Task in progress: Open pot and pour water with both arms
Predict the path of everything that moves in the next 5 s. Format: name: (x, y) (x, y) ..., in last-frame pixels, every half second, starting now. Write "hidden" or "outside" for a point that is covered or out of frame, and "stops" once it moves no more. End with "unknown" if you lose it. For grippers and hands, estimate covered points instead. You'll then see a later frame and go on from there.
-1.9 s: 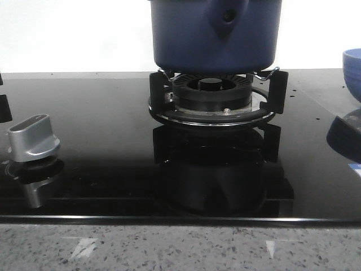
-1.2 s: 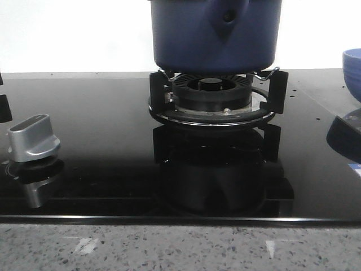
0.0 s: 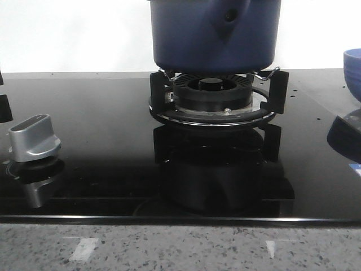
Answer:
blue bowl: (353, 73) (353, 73) (353, 73) (350, 59) (345, 37) hidden hidden hidden hidden hidden hidden

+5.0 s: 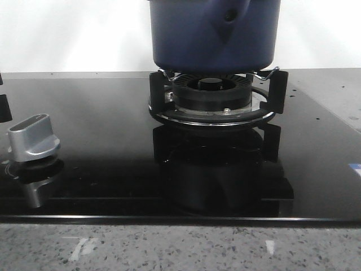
blue bowl: hidden hidden hidden hidden hidden (356, 24) (355, 60) (356, 69) stops

